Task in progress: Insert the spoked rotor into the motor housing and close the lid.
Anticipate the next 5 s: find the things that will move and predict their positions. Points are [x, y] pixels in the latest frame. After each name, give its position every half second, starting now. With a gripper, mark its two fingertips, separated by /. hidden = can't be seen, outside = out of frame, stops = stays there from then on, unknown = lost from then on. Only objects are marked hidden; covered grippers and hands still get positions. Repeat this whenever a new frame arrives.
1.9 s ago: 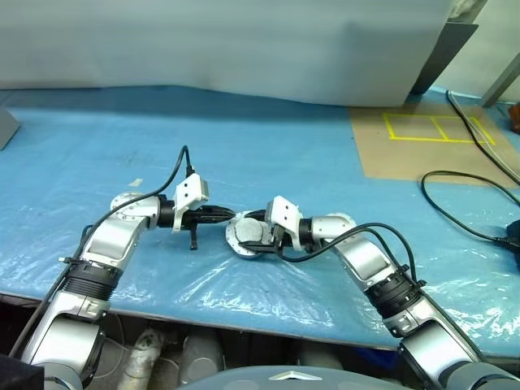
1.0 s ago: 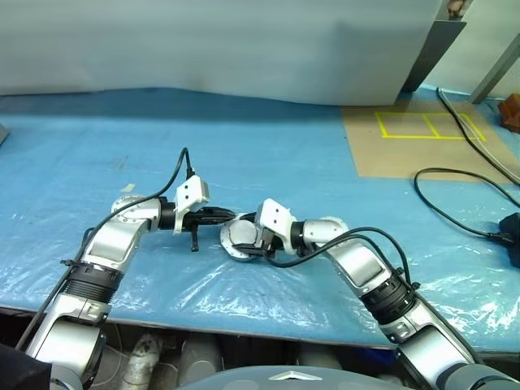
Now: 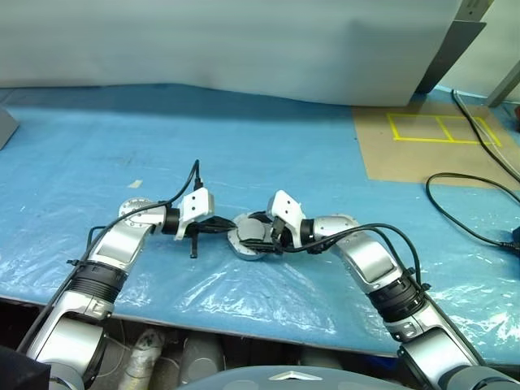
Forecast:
round silver motor lid: [250, 232] [254, 230] [257, 229] [261, 229] [264, 231] [265, 230] [265, 230] [261, 229] [258, 227] [262, 228] [258, 229]
cylindrical silver motor housing: [250, 240] [254, 238] [257, 237] [260, 236] [262, 236] [265, 236] [264, 236] [261, 235] [258, 234] [262, 234] [258, 235]
left gripper: [237, 227]/[236, 224] [238, 226]/[237, 223] [239, 225]/[238, 222] [238, 227]/[238, 225] [235, 232]/[235, 230] [227, 223]/[226, 221] [233, 217]/[232, 215] [233, 220]/[232, 217] [236, 220]/[235, 218] [240, 227]/[240, 224] [243, 224]/[242, 222]
right gripper: [240, 242]/[247, 216] [244, 235]/[254, 208] [248, 228]/[261, 200] [266, 221]/[277, 206] [283, 225]/[290, 229] [293, 232]/[306, 226] [265, 242]/[276, 214] [253, 241]/[260, 213] [250, 238]/[258, 211] [255, 239]/[262, 212] [250, 240]/[257, 213]

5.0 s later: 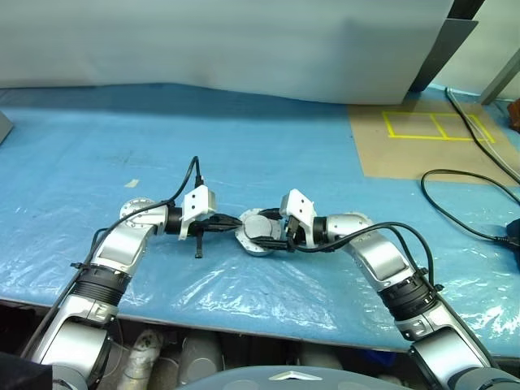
round silver motor lid: [258, 229] [258, 229] [260, 228] [261, 228] [263, 231] [261, 230] [261, 230] [260, 231] [266, 232] stops
right gripper: [250, 240]/[257, 213] [250, 240]/[257, 213] [252, 239]/[260, 213] [255, 238]/[266, 211] [260, 232]/[273, 205] [260, 238]/[274, 209] [252, 246]/[263, 213] [253, 243]/[259, 214] [259, 243]/[266, 216] [262, 247]/[268, 219] [258, 244]/[266, 217]

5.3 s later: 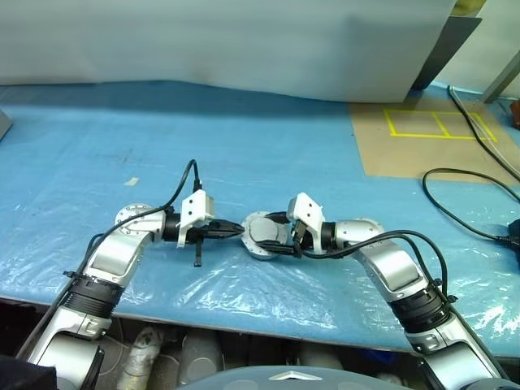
left gripper: [245, 230]/[244, 227] [247, 233]/[246, 231] [247, 233]/[246, 231] [247, 234]/[246, 231] [250, 235]/[249, 233] [257, 234]/[256, 231] [259, 233]/[258, 230] [259, 233]/[258, 231] [260, 233]/[259, 231] [258, 233]/[257, 230] [252, 221]/[251, 218]
right gripper: [256, 243]/[264, 216] [255, 242]/[263, 216] [260, 237]/[270, 214] [261, 240]/[271, 216] [261, 244]/[269, 217] [264, 244]/[273, 217] [264, 243]/[276, 213] [266, 238]/[278, 211] [277, 237]/[286, 233] [277, 239]/[284, 244] [275, 237]/[281, 242]

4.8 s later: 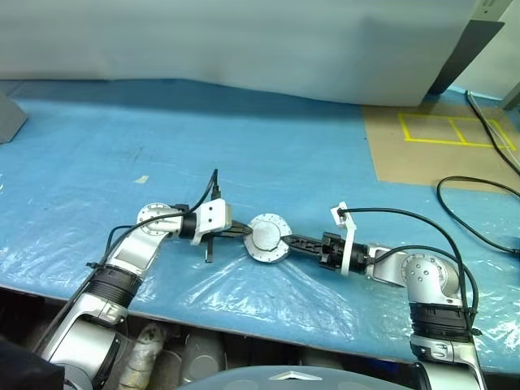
round silver motor lid: [267, 236] [257, 223] [242, 219] [238, 198] [246, 198] [246, 198] [245, 198] [245, 198] [246, 199] stops
cylindrical silver motor housing: [268, 241] [258, 227] [245, 223] [239, 208] [246, 207] stops
left gripper: [253, 232]/[252, 229] [251, 204]/[250, 202] [212, 181]/[208, 180] [197, 186]/[192, 184] [201, 169]/[186, 161] [211, 196]/[194, 174] [218, 206]/[202, 181] [223, 215]/[209, 186] stops
right gripper: [280, 238]/[287, 243] [266, 236]/[271, 241] [262, 211]/[266, 216] [254, 189]/[259, 194] [260, 188]/[267, 187] [239, 199]/[251, 181] [231, 209]/[245, 182] [233, 208]/[247, 180] [235, 206]/[249, 182] stops

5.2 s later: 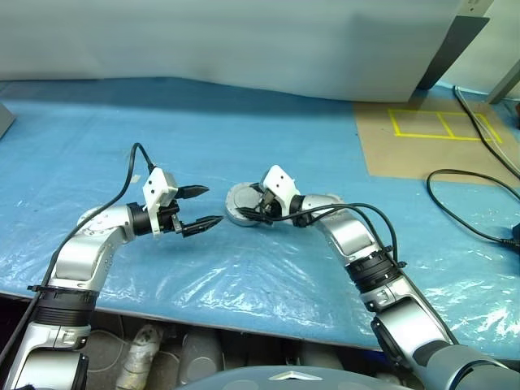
round silver motor lid: [247, 201] [248, 202] [249, 206] [252, 214] [248, 217] [249, 217] [249, 219] [249, 220] [248, 221] [245, 221] [243, 215]
cylindrical silver motor housing: [246, 206] [247, 207] [249, 210] [251, 219] [247, 223] [248, 223] [248, 224] [248, 225] [247, 226] [244, 225] [243, 220]
left gripper: [223, 217]/[210, 188] [225, 218]/[210, 189] [226, 217]/[213, 188] [227, 217]/[213, 188] [230, 219]/[217, 191] [229, 221]/[216, 193] [229, 221]/[216, 193] [229, 222]/[216, 194] [230, 225]/[217, 197] stops
right gripper: [236, 209]/[249, 185] [237, 211]/[249, 187] [240, 214]/[251, 190] [242, 224]/[253, 197] [238, 227]/[249, 202] [238, 227]/[250, 202] [239, 229]/[251, 203] [240, 232]/[250, 204] [239, 233]/[248, 204] [237, 233]/[246, 204] [234, 227]/[244, 199]

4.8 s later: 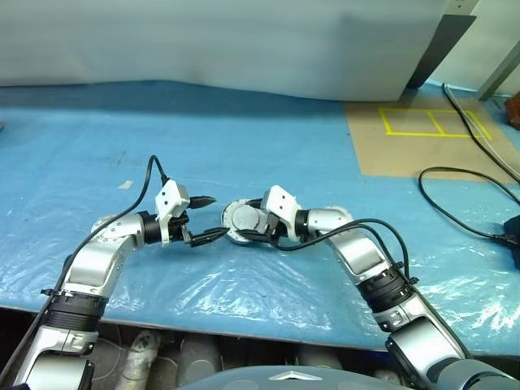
round silver motor lid: [245, 219] [240, 209] [240, 208] [238, 211] [236, 213] [235, 215] [230, 210] [227, 210] [225, 214] [224, 214] [227, 219]
cylindrical silver motor housing: [244, 224] [241, 214] [240, 218] [238, 219] [236, 220] [234, 221] [230, 220] [228, 220] [226, 222] [225, 222] [228, 225]
left gripper: [230, 228]/[217, 200] [230, 228]/[217, 200] [230, 227]/[217, 199] [223, 230]/[211, 201] [216, 232]/[205, 202] [219, 233]/[208, 203] [223, 232]/[212, 202] stops
right gripper: [236, 232]/[245, 203] [232, 220]/[242, 193] [229, 214]/[242, 191] [228, 219]/[240, 194] [226, 223]/[238, 197] [225, 225]/[236, 199] [220, 221]/[231, 194] [217, 221]/[227, 194] [215, 226]/[226, 199] [214, 226]/[225, 198] [219, 232]/[227, 202]

